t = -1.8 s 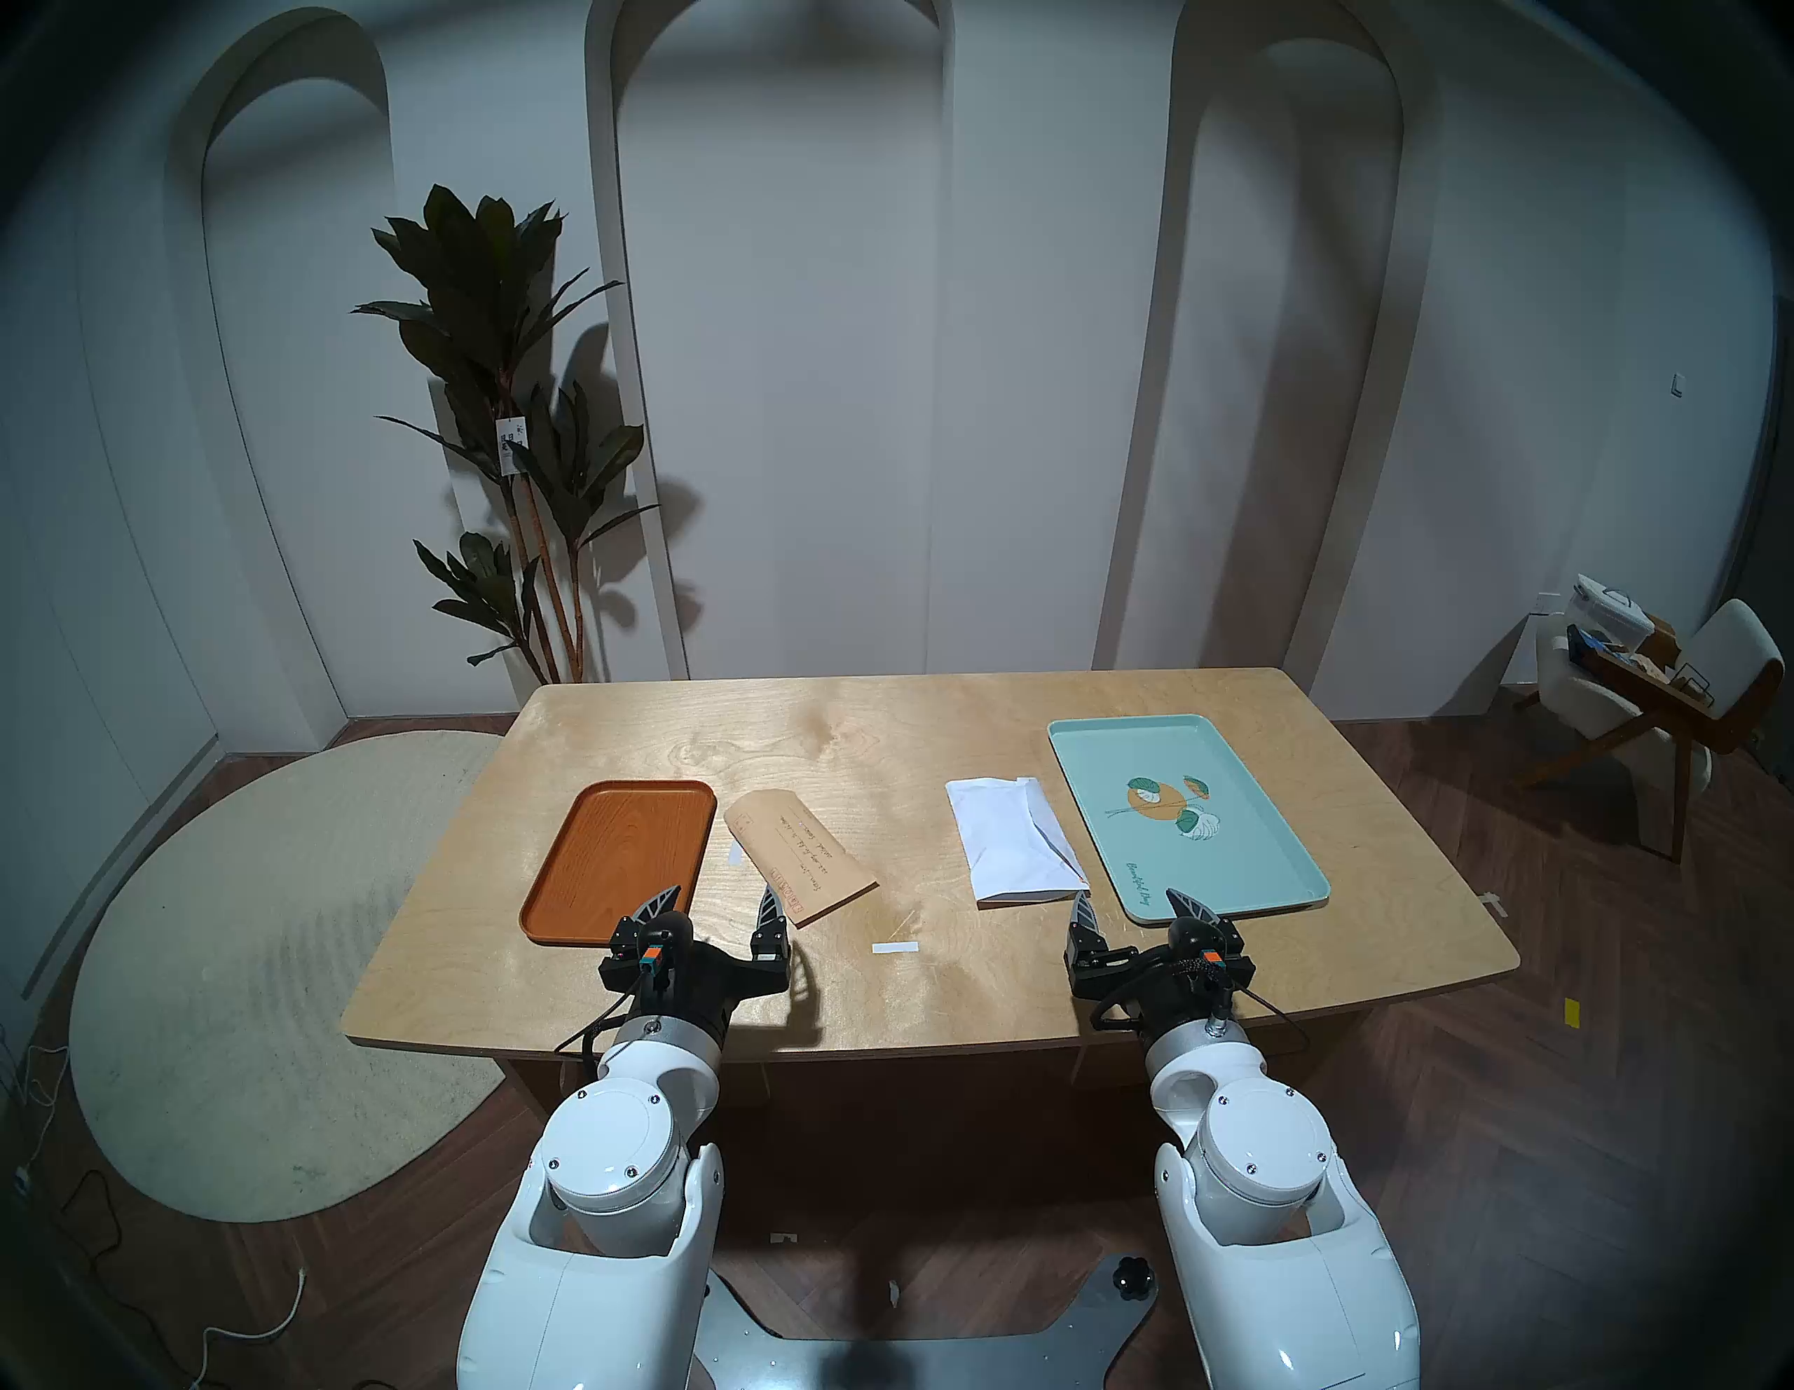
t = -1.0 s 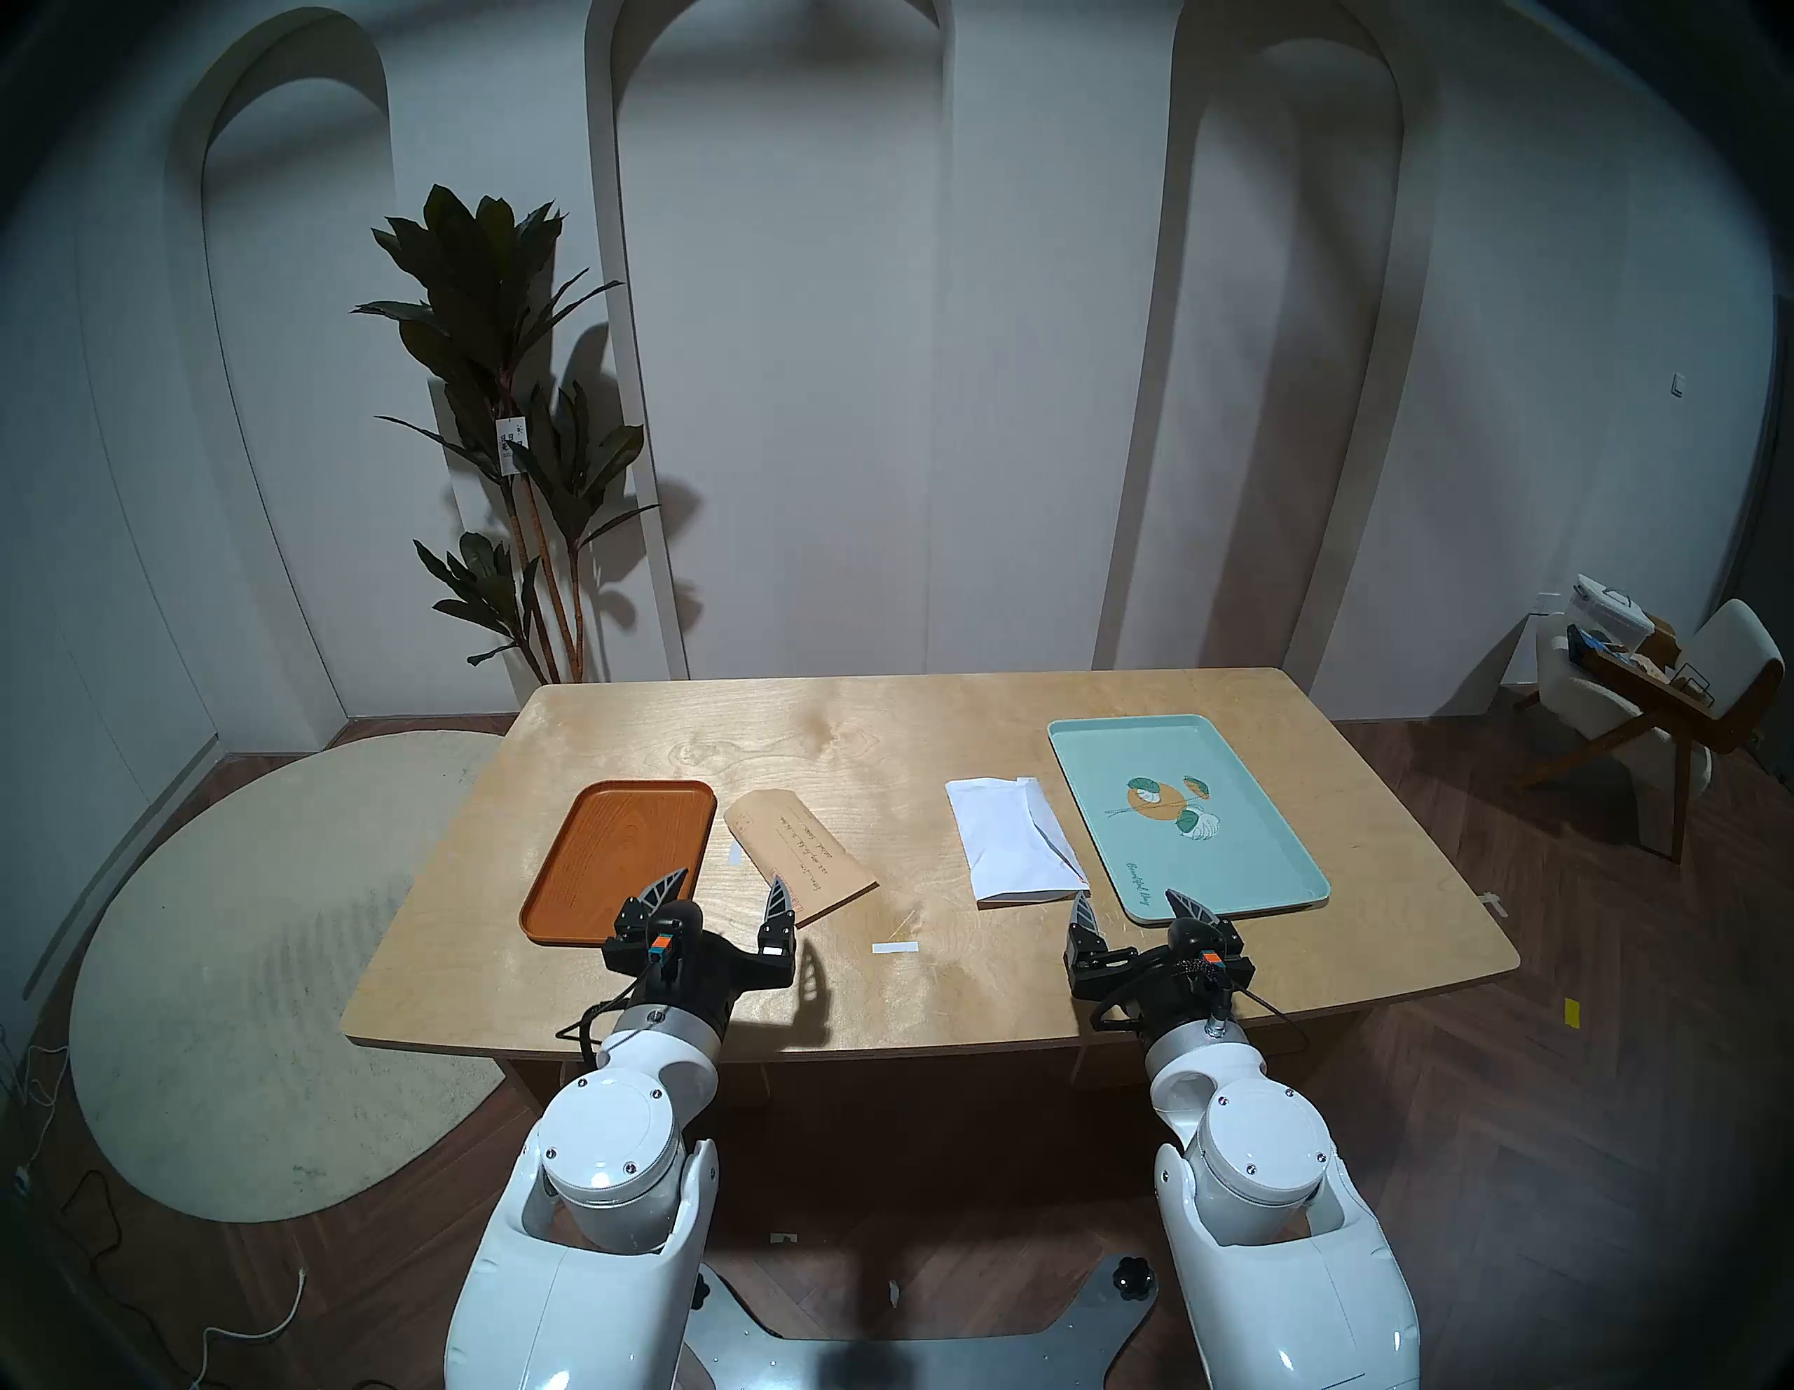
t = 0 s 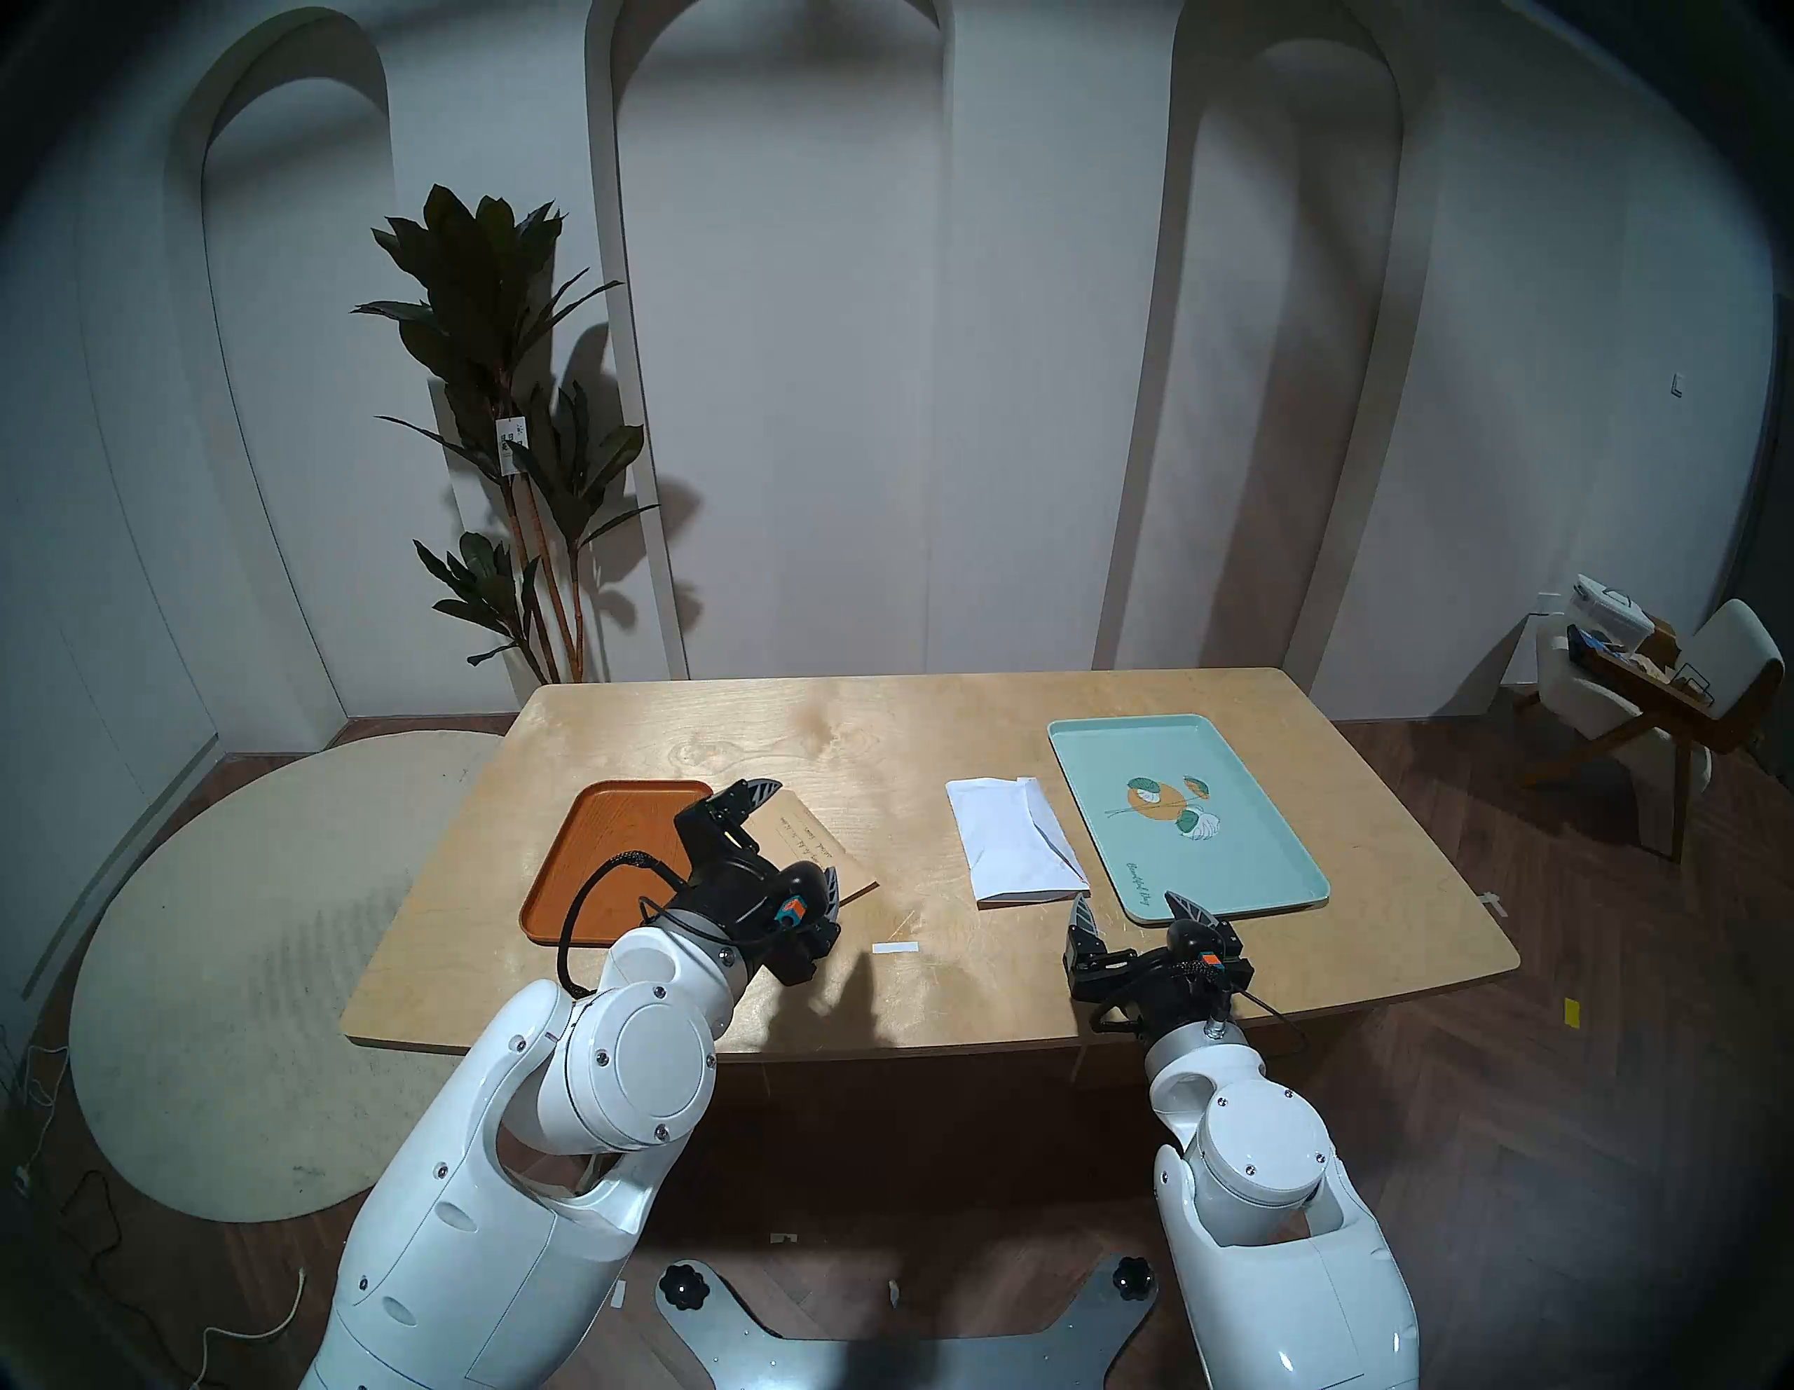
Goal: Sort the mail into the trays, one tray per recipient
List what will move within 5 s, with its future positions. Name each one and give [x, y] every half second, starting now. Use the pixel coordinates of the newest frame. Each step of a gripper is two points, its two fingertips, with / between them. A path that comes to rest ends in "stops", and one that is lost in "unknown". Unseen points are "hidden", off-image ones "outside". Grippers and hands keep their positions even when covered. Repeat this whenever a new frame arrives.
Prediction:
robot's left gripper: [781, 791]/[830, 870] [785, 835]/[805, 923] [782, 855]/[800, 940] [788, 859]/[809, 941] [802, 868]/[822, 950] [799, 884]/[817, 963] [796, 872]/[813, 950] [791, 870]/[807, 947] [801, 857]/[816, 930] [813, 844]/[826, 915] [801, 837]/[812, 908]

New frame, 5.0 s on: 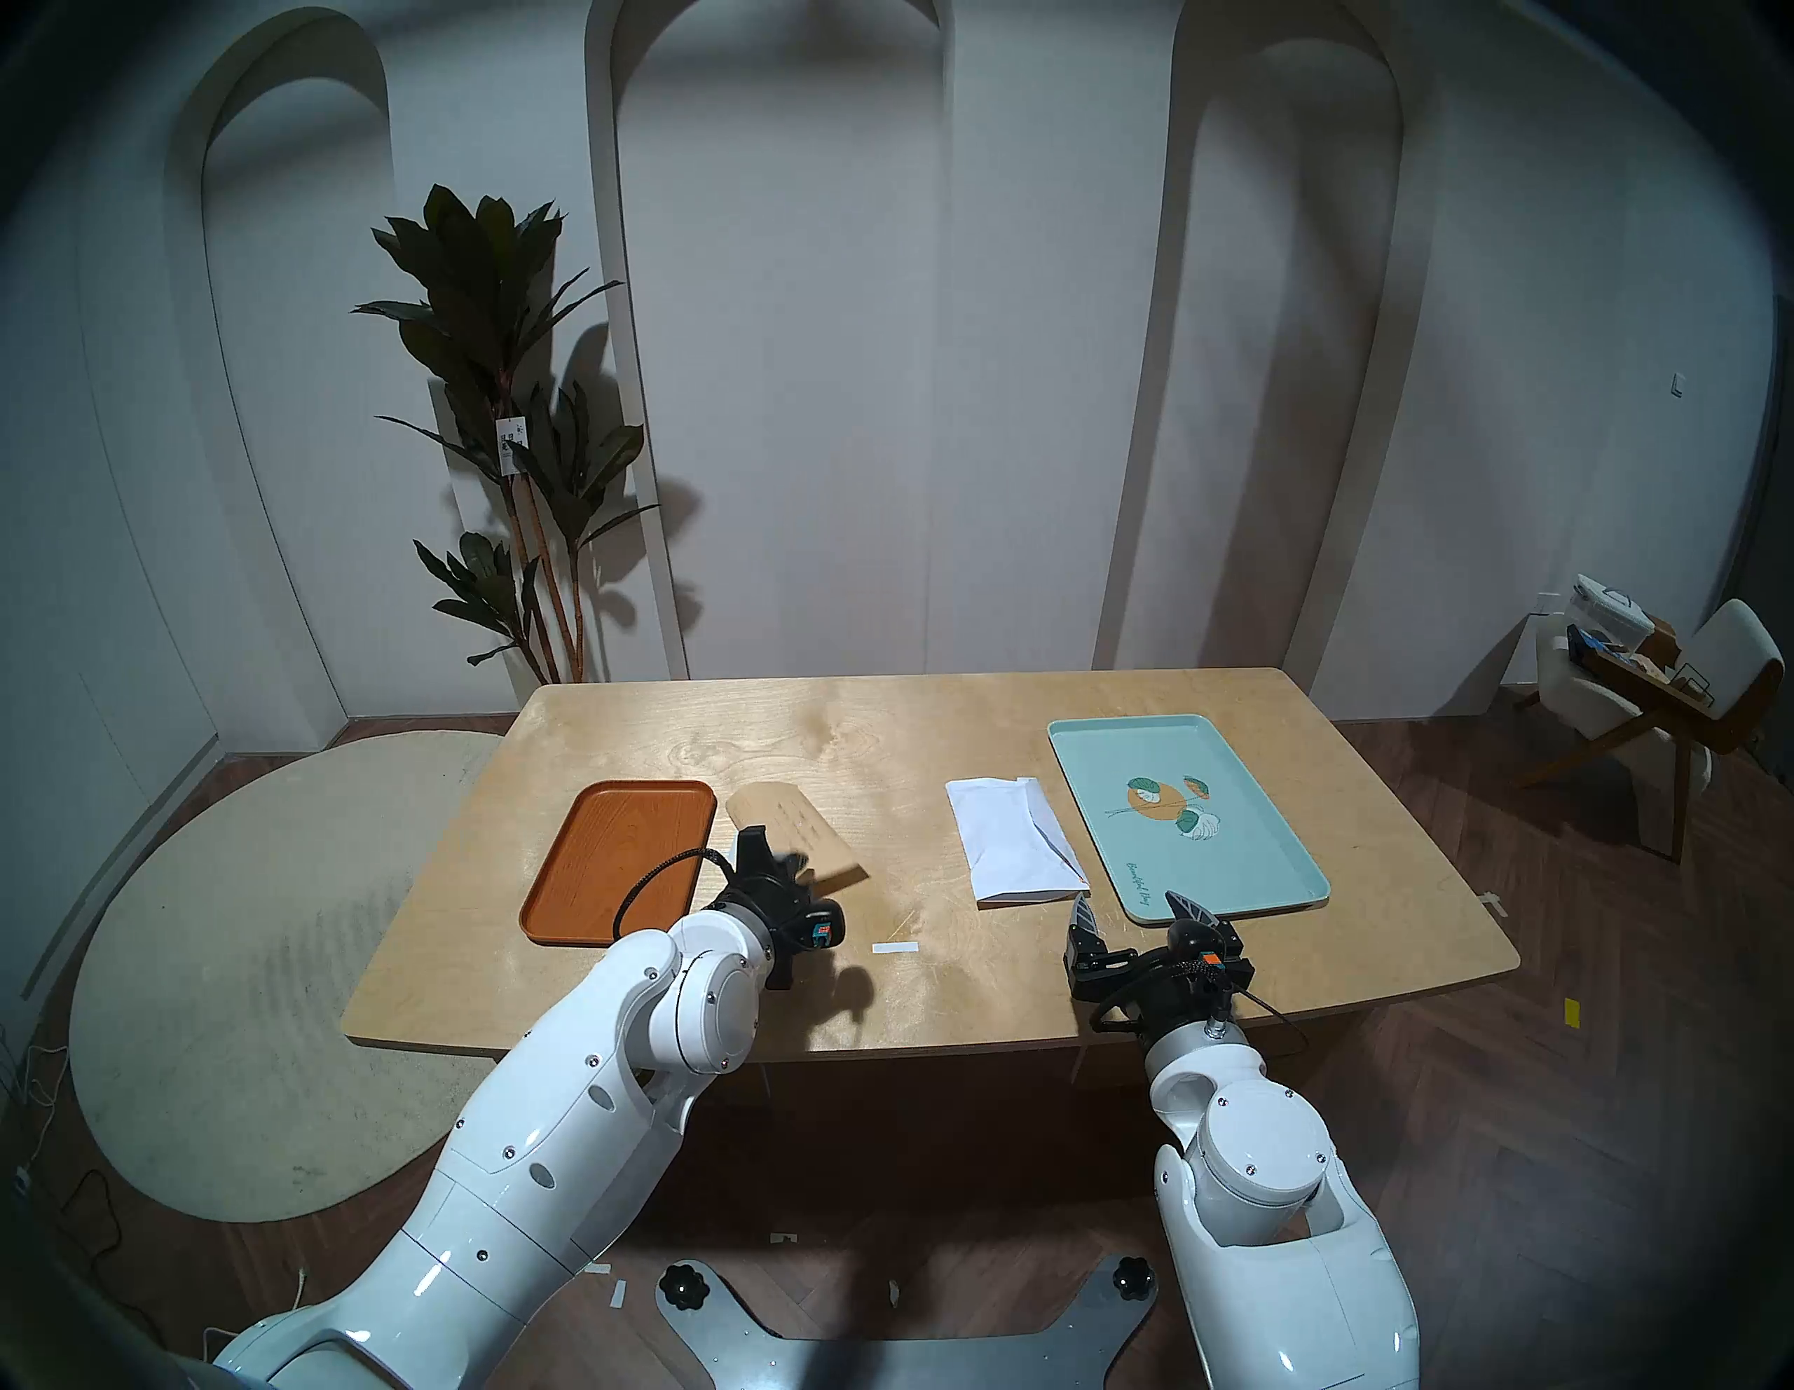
brown envelope: [796, 844] [773, 826] [750, 807] [734, 787] [714, 753] [691, 716] [671, 710] [659, 743] [662, 757] [655, 770] [648, 782]
robot's left gripper: [801, 837]/[812, 908] [780, 868]/[780, 870] [762, 826]/[763, 829] [747, 776]/[747, 778] [720, 734]/[721, 736] [689, 673]/[689, 675] [656, 675]/[657, 677] [648, 710]/[649, 712] [651, 725]/[651, 727] [646, 749]/[646, 751] [644, 755]/[645, 757]

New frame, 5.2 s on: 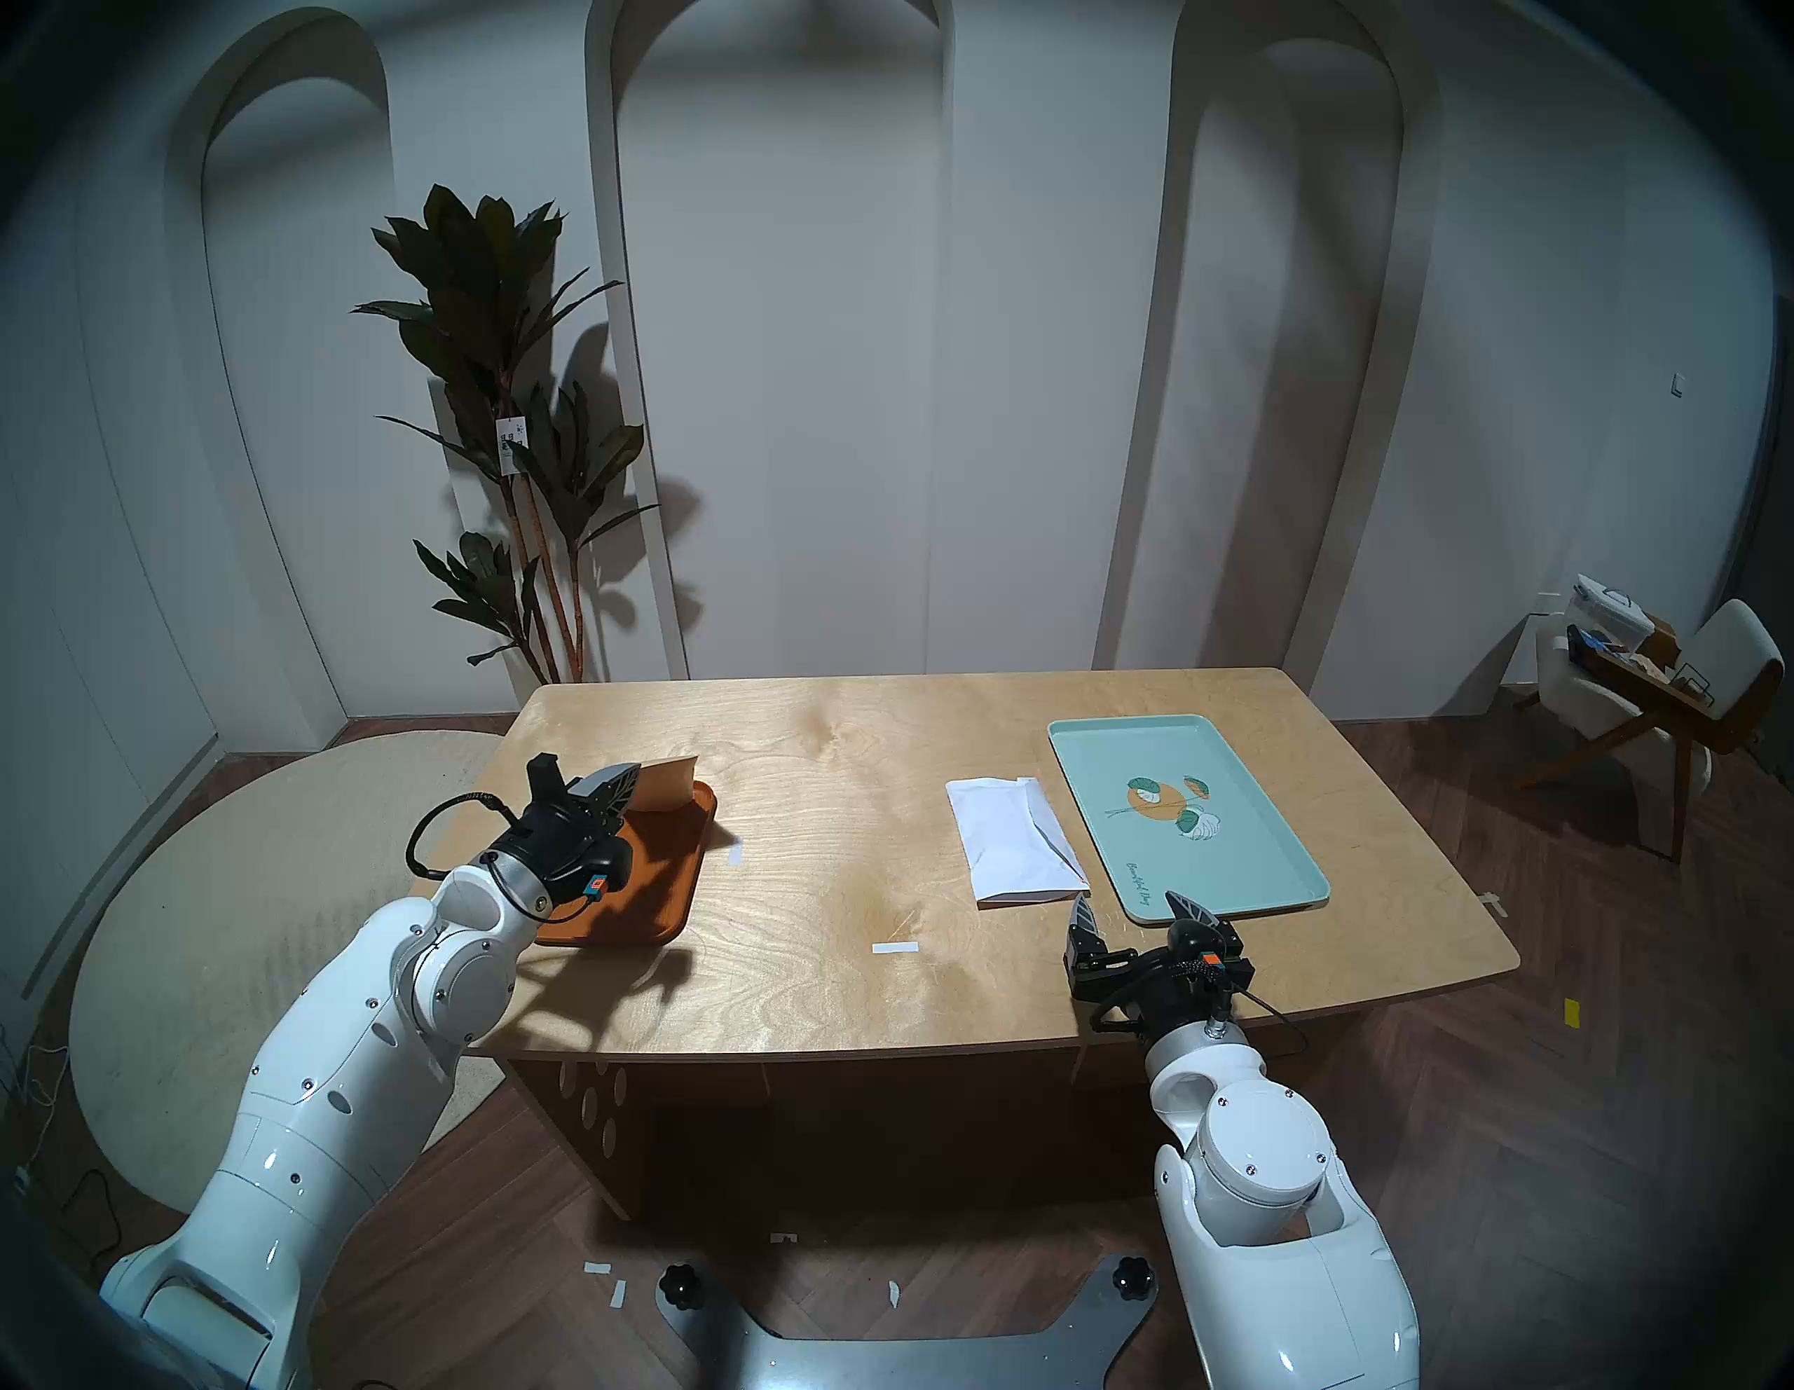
brown envelope: [645, 787] [633, 804] [628, 820] [618, 832] [626, 838] [638, 837] [627, 844] [631, 863] stops
robot's left gripper: [637, 768]/[637, 770] [624, 807]/[624, 809] [617, 843]/[617, 845] [593, 871]/[593, 873] [610, 890]/[611, 892] [619, 871]/[619, 874] [600, 896]/[600, 898] [600, 864]/[595, 937] [565, 788]/[581, 868] [564, 591]/[637, 667] [582, 535]/[678, 572]

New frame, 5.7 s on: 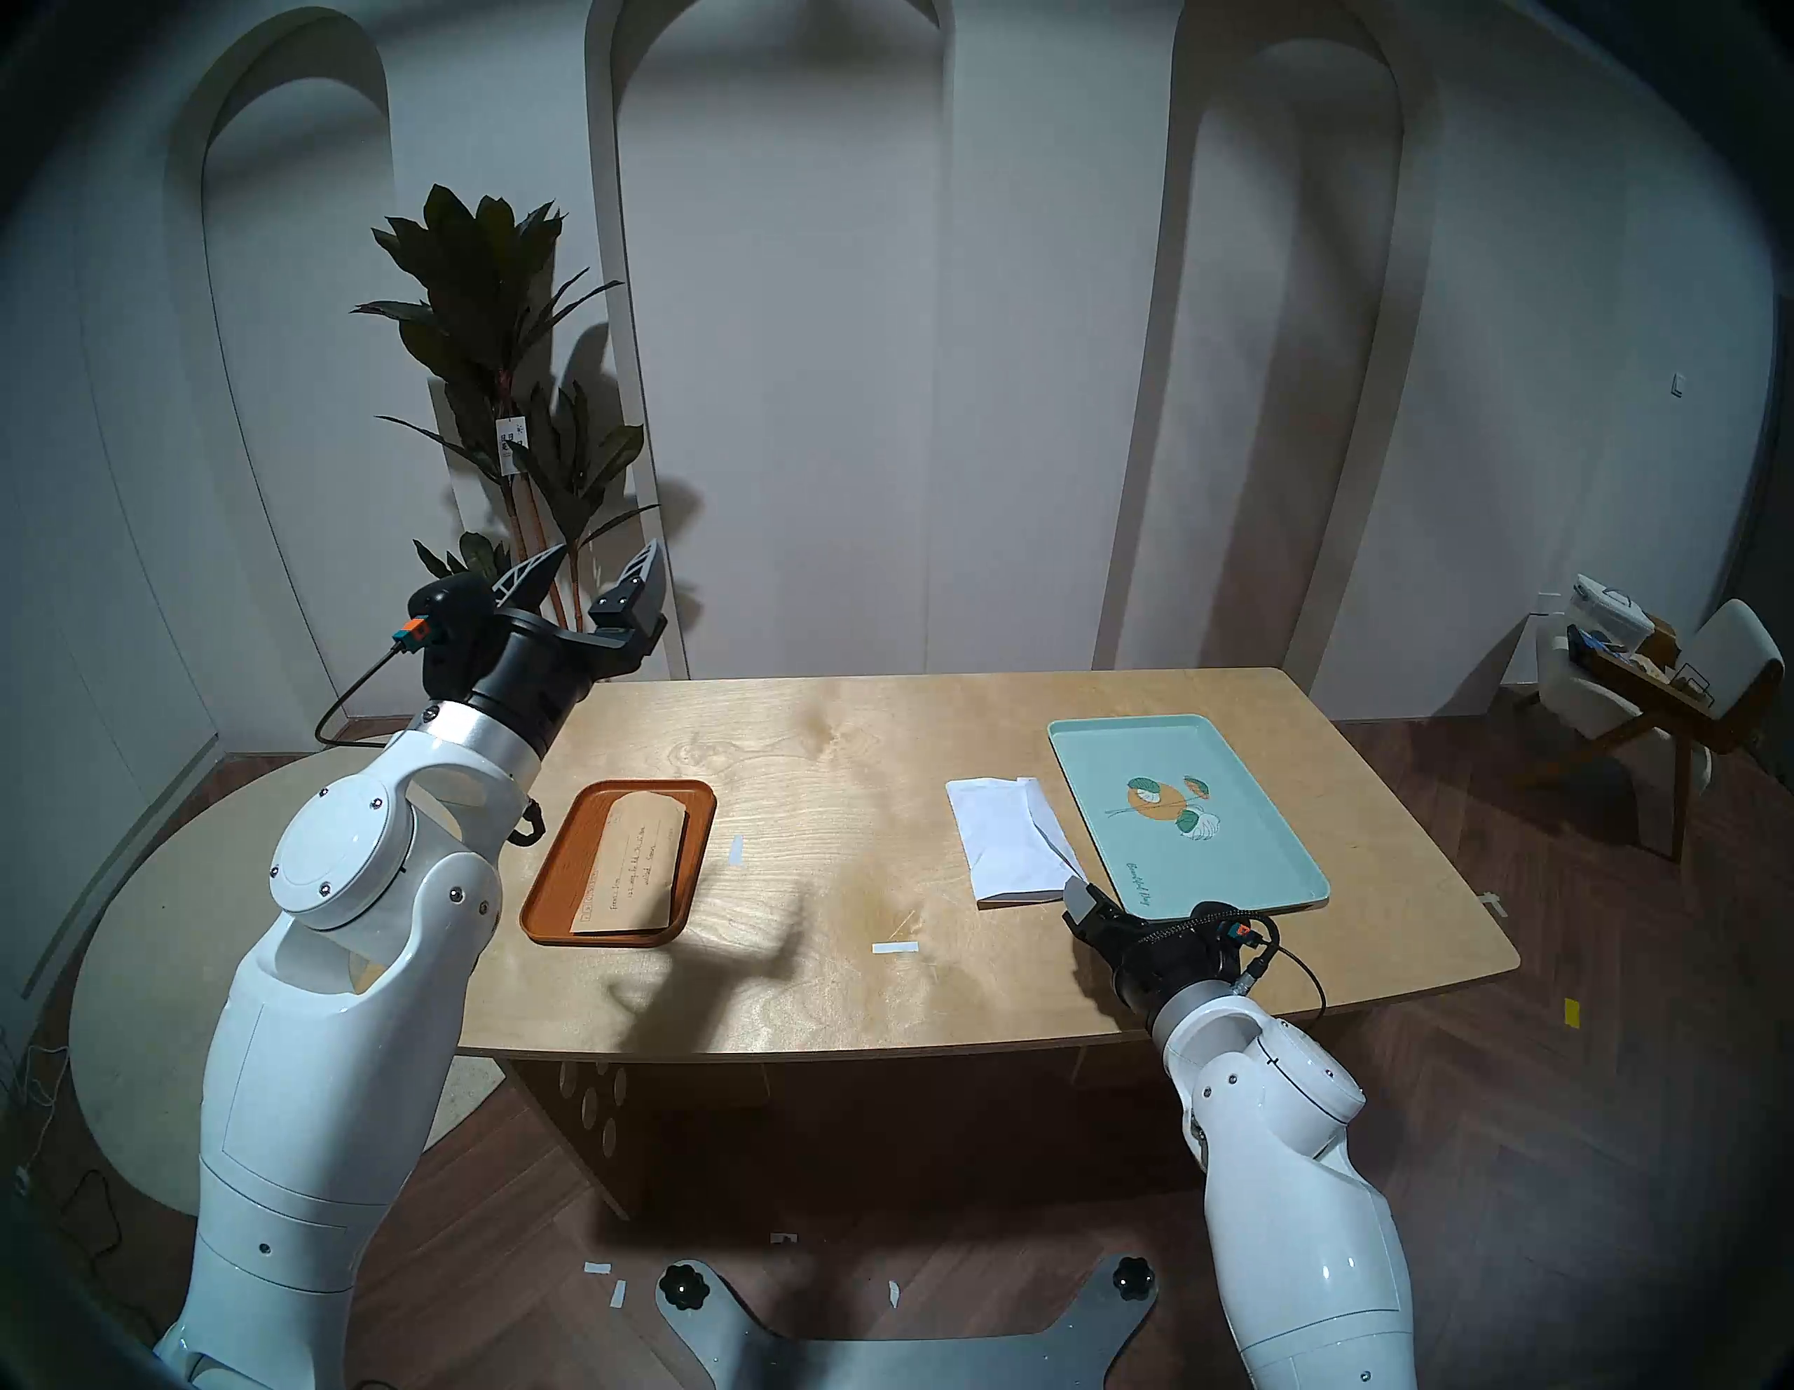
white envelope: [1015, 841] [1015, 841] [1015, 841] [1015, 841] [1015, 841] [1015, 841] [1018, 827] [1019, 803] [1020, 779] [1078, 776] [1137, 773]
robot's left gripper: [569, 551]/[655, 547] [570, 580]/[653, 567] stops
robot's right gripper: [1121, 913]/[1068, 878] [1081, 903]/[1053, 853] [1059, 903]/[1033, 849] [1084, 924]/[1046, 871] [1091, 919]/[1051, 867] [1087, 897]/[1048, 846] [1058, 884]/[1056, 881] [1038, 862]/[1036, 860] [1070, 796]/[1068, 795] [1169, 750]/[1167, 748] [1222, 777]/[1221, 776]

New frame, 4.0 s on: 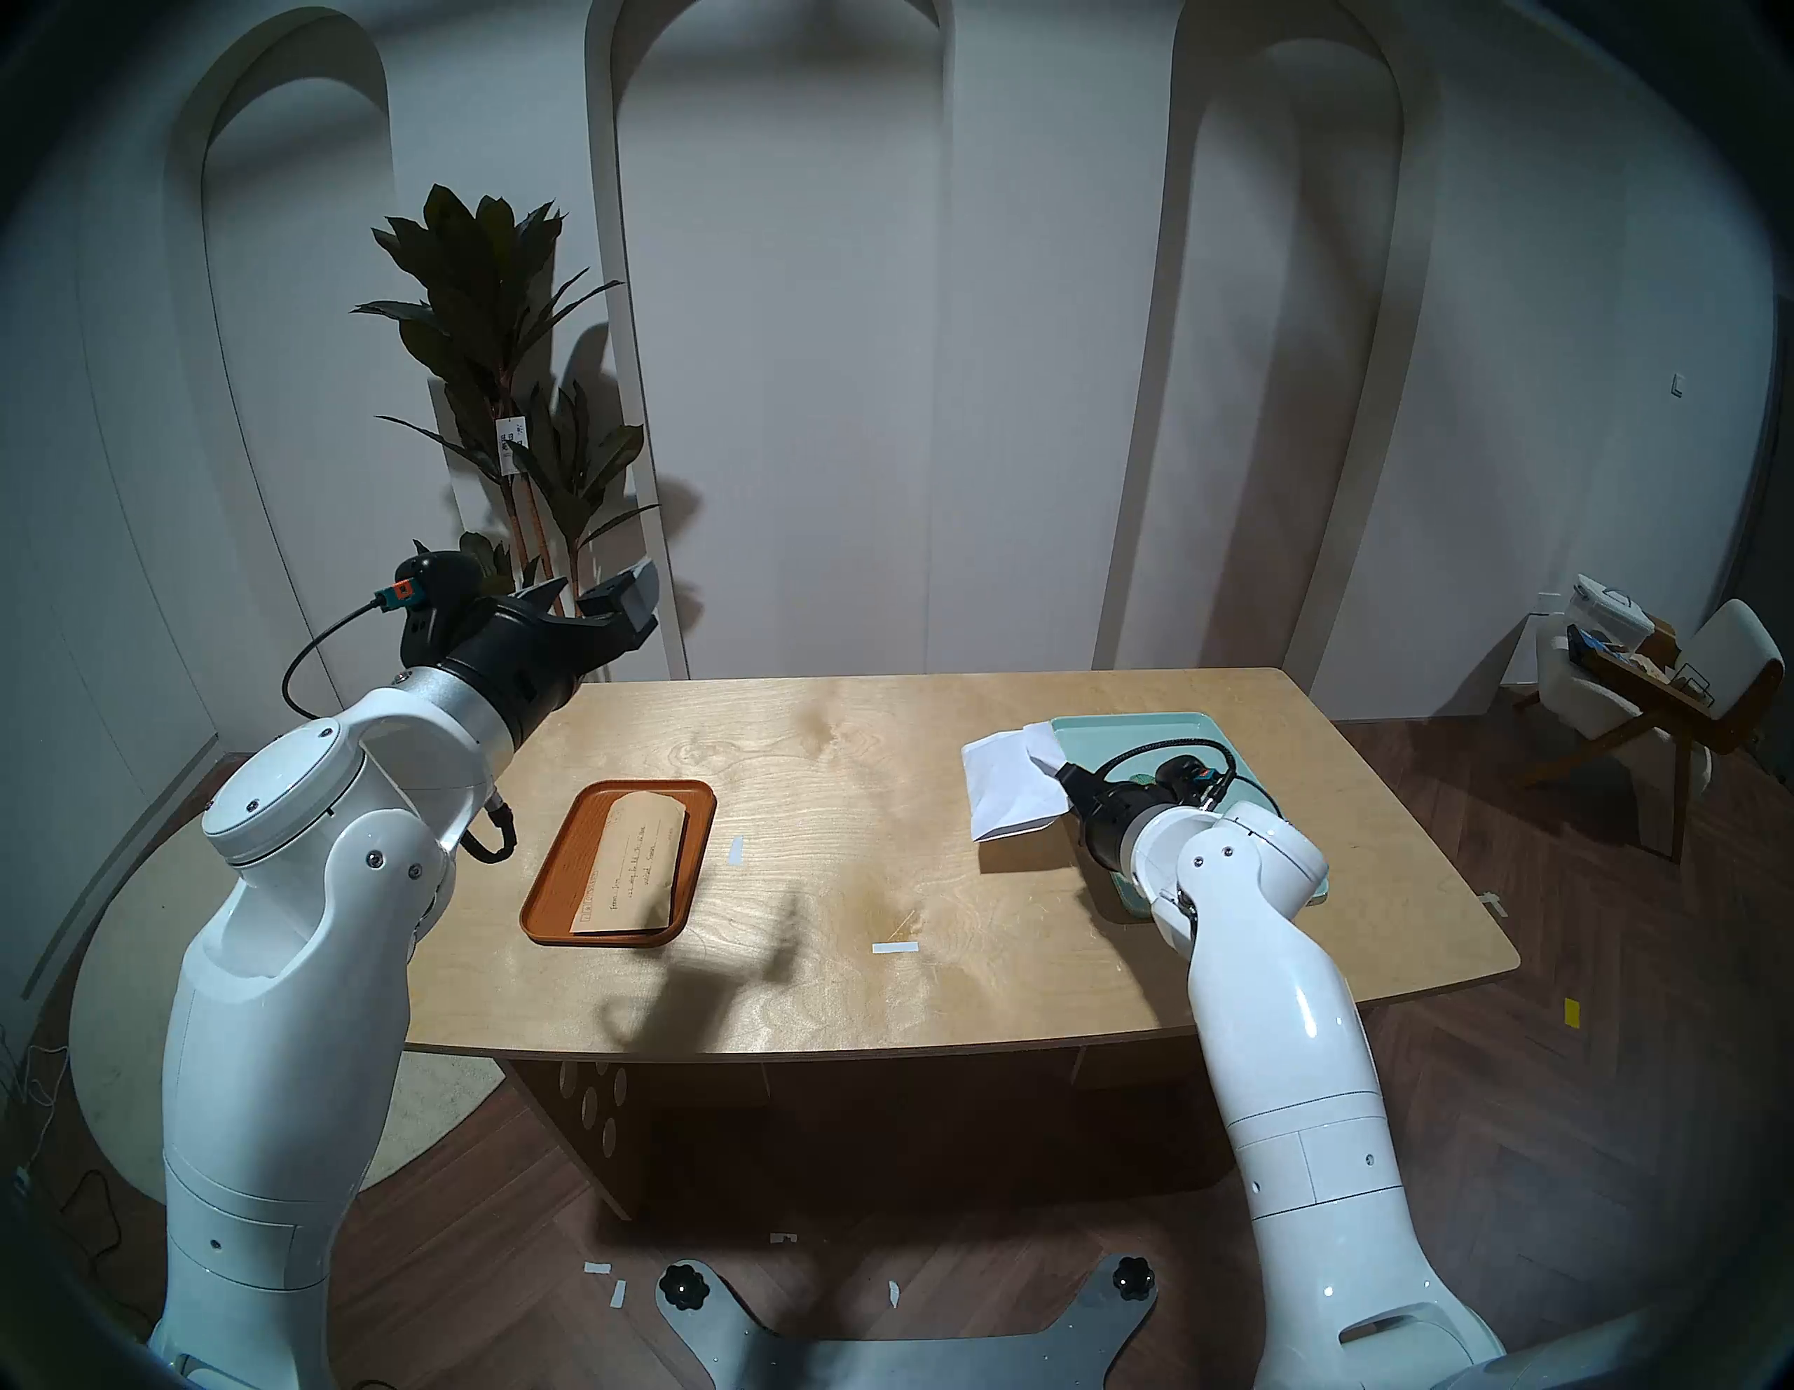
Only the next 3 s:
white envelope: [1020, 779] [1078, 776] [1137, 773] [1172, 780] [1171, 799] stops
robot's right gripper: [1070, 796]/[1068, 795] [1169, 750]/[1167, 748] [1222, 777]/[1221, 776] [1227, 774]/[1226, 773] [1265, 784]/[1230, 749] [1225, 761]/[1166, 722] [1265, 689]/[1184, 682]

